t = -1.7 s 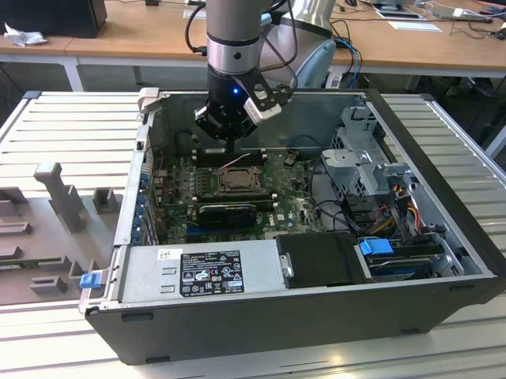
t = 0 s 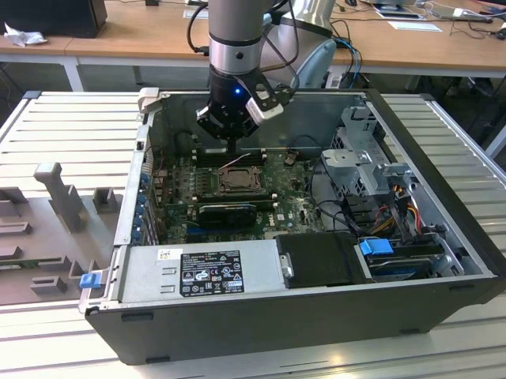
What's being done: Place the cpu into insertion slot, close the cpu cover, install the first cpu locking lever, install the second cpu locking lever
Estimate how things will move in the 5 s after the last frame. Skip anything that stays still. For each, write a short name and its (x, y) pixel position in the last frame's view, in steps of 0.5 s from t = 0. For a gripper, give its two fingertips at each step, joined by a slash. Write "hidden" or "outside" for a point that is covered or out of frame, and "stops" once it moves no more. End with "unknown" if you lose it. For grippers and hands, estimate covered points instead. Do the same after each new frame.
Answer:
gripper: (231, 153)/(231, 153) (233, 153)/(233, 153) (236, 156)/(236, 156) (237, 157)/(237, 157) (238, 156)/(238, 156) (241, 156)/(241, 156) (243, 158)/(242, 158) stops

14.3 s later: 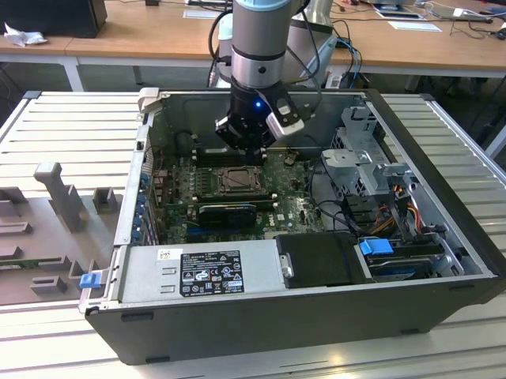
second metal CPU locking lever: (238, 182) (238, 182) (238, 182) (238, 182) (237, 184) (237, 186) (236, 188) (236, 190) stops
gripper: (248, 163)/(248, 163) (249, 170)/(249, 170) (250, 172)/(249, 172) (250, 178)/(250, 178) (250, 183)/(250, 183) (246, 183)/(245, 183) (233, 187)/(232, 187) (229, 191)/(228, 191) (225, 191)/(225, 191) (220, 192)/(220, 192) (218, 193)/(218, 193)

